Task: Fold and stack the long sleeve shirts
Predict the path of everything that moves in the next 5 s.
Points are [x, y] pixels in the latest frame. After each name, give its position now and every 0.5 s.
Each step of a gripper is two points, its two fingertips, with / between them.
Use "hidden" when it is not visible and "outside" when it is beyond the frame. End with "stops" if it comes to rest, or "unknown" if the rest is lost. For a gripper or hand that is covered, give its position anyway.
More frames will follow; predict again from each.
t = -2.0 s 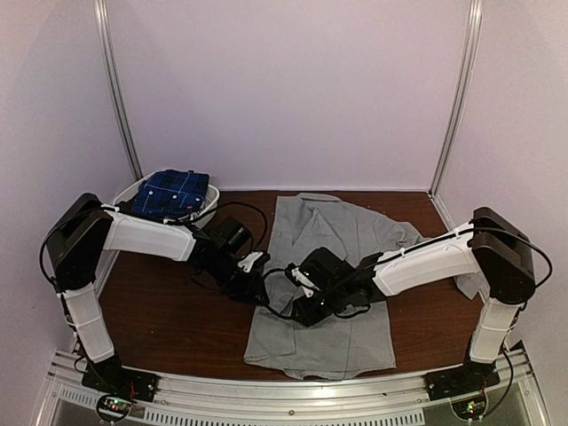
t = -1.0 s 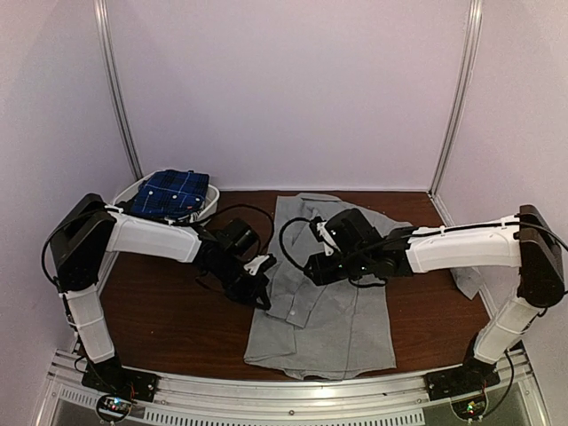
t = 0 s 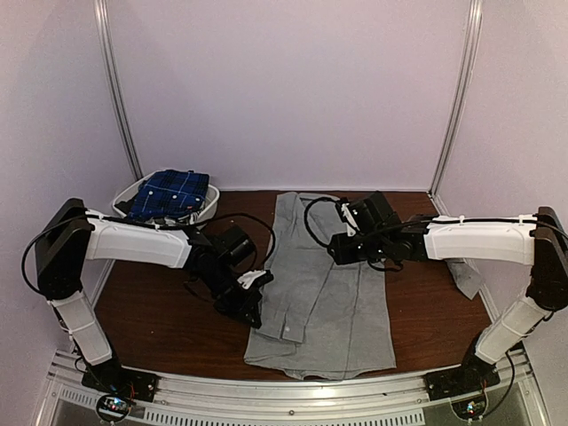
grey long sleeve shirt: [334, 284] [333, 284] [333, 284] [333, 284] [333, 284] [333, 284] [333, 284] [333, 284] [326, 283] [312, 281] [299, 279]
robot's left gripper: [259, 326]/[259, 326] [254, 330]/[254, 330] [256, 331]/[256, 331] [258, 333]/[258, 333] [254, 321]/[261, 323] [254, 246]/[264, 246] [265, 240]/[275, 240] [272, 252]/[279, 253] [270, 252]/[270, 252] [244, 249]/[244, 249] [236, 248]/[236, 248]
robot's right gripper: [329, 249]/[342, 247] [332, 248]/[345, 247] [309, 236]/[322, 235] [294, 231]/[306, 231] [297, 235]/[308, 236] [297, 226]/[308, 227] [318, 218]/[330, 219] [333, 217]/[346, 218] [335, 220]/[348, 221] [350, 224]/[364, 225] [406, 231]/[419, 237]

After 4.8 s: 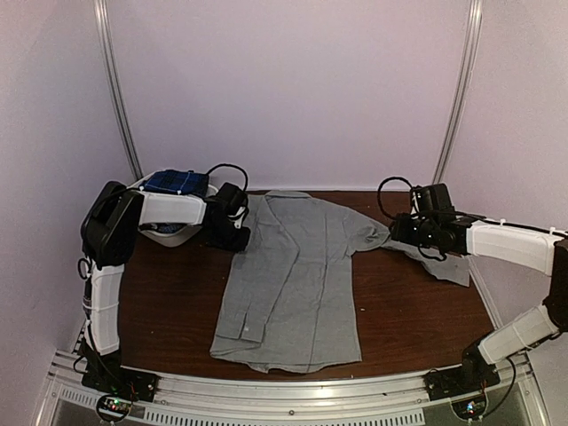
grey long sleeve shirt: [302, 280] [293, 277] [293, 277] [293, 277] [293, 277] [292, 276] [288, 278] [282, 281] stops
robot's left gripper: [241, 249]/[241, 249] [230, 249]/[231, 249] [227, 240]/[241, 243] [232, 221]/[247, 223] [234, 219]/[248, 221] [238, 213]/[252, 214] [280, 210]/[291, 213] [310, 192]/[318, 200] [325, 200]/[328, 210] [325, 211]/[327, 218] [325, 216]/[325, 216]
robot's right gripper: [390, 227]/[404, 231] [441, 239]/[454, 248] [450, 246]/[464, 258] [446, 251]/[460, 262] [452, 258]/[453, 258] [439, 202]/[439, 202] [364, 192]/[364, 192] [328, 204]/[328, 204] [325, 215]/[325, 215] [326, 217]/[326, 217] [328, 215]/[334, 211]

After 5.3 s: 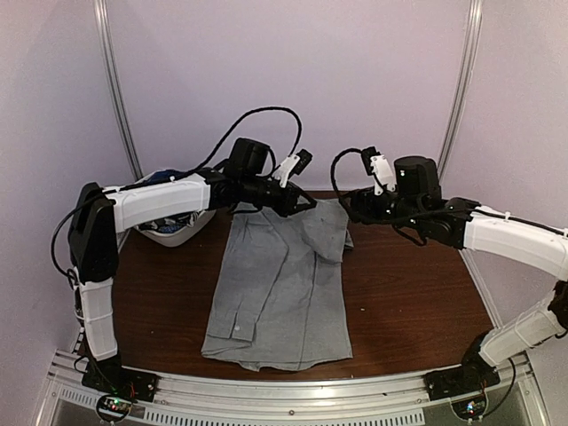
robot's left gripper: [315, 204]/[315, 204] [273, 152]/[273, 152] [245, 175]/[245, 175] [238, 154]/[238, 154] [238, 154]/[238, 154] [238, 153]/[238, 153] [240, 154]/[240, 154] [226, 142]/[226, 142] [204, 134]/[204, 134] [199, 126]/[199, 126] [193, 115]/[193, 115]
robot's right gripper: [341, 198]/[363, 194] [360, 214]/[383, 216] [351, 241]/[373, 242] [343, 308]/[362, 305] [345, 346]/[362, 343] [341, 353]/[349, 351] [366, 343]/[366, 343] [364, 332]/[366, 332] [343, 335]/[344, 335] [324, 344]/[325, 343] [313, 347]/[314, 347]

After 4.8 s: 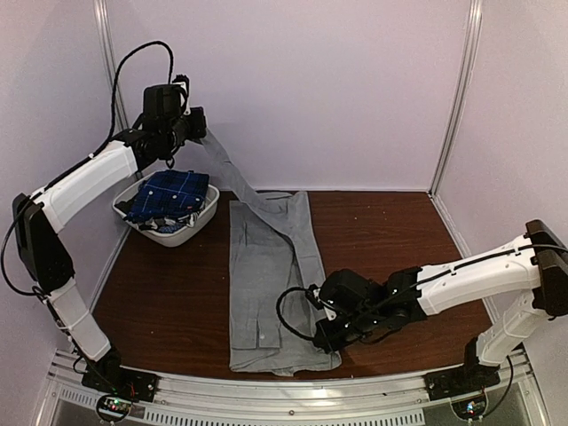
robot's left gripper: [195, 117]/[195, 117] [188, 113]/[188, 113] [186, 113]/[186, 113] [189, 130]/[189, 130] [215, 139]/[215, 139] [275, 202]/[275, 202] [293, 243]/[293, 243] [301, 270]/[301, 270] [299, 290]/[304, 295] [280, 264]/[290, 271] [254, 252]/[266, 253]
robot's right gripper: [314, 345]/[315, 345] [307, 347]/[308, 347] [303, 343]/[305, 342] [299, 322]/[317, 315] [298, 225]/[310, 227] [285, 210]/[293, 214] [291, 210]/[297, 216] [299, 178]/[305, 184] [312, 218]/[321, 221] [320, 283]/[331, 282] [313, 318]/[325, 316]

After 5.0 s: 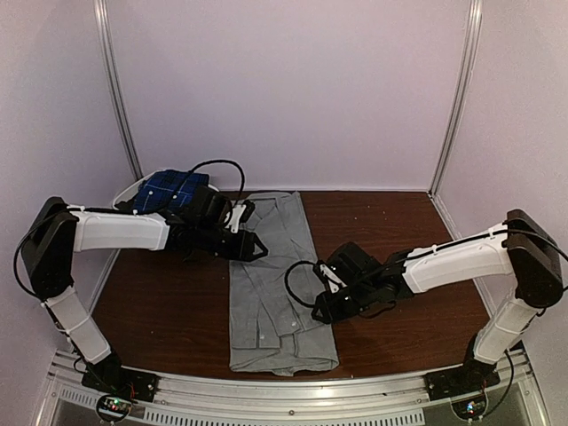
grey long sleeve shirt: [278, 288] [278, 288] [278, 288] [278, 288] [278, 288] [278, 288] [278, 288] [278, 288] [292, 286] [299, 286] [300, 284]
robot's left gripper: [254, 252]/[266, 253] [252, 254]/[265, 254] [251, 253]/[264, 254] [252, 255]/[264, 256] [255, 253]/[268, 252] [255, 241]/[267, 240] [263, 234]/[272, 234] [266, 236]/[274, 236] [285, 233]/[293, 233] [273, 225]/[281, 225] [254, 246]/[262, 246]
robot's right gripper: [313, 317]/[324, 314] [311, 327]/[322, 324] [316, 323]/[316, 323] [318, 326]/[318, 326] [320, 330]/[325, 329] [309, 280]/[325, 278] [299, 241]/[310, 241] [279, 250]/[286, 252] [308, 251]/[314, 254] [311, 231]/[318, 234] [305, 214]/[310, 217]

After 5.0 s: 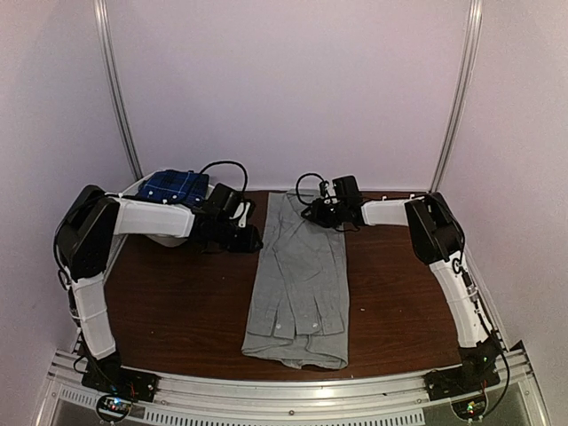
grey long sleeve shirt: [300, 284] [303, 273] [303, 273] [303, 273] [303, 273] [303, 273] [303, 273] [303, 273] [304, 264] [302, 242] [303, 241]
robot's left gripper: [254, 246]/[262, 246] [246, 260]/[255, 260] [247, 273]/[256, 272] [243, 295]/[251, 294] [245, 307]/[253, 306] [249, 315]/[257, 314] [257, 317]/[260, 317] [262, 317]/[263, 317] [268, 288]/[269, 288] [265, 250]/[265, 250] [265, 259]/[266, 259]
robot's right gripper: [305, 214]/[310, 217] [306, 203]/[312, 208] [329, 193]/[336, 199] [351, 275]/[361, 279] [349, 319]/[359, 322] [340, 319]/[349, 324] [340, 318]/[347, 322] [343, 319]/[344, 320] [341, 296]/[341, 296] [338, 260]/[338, 260] [335, 264]/[335, 264]

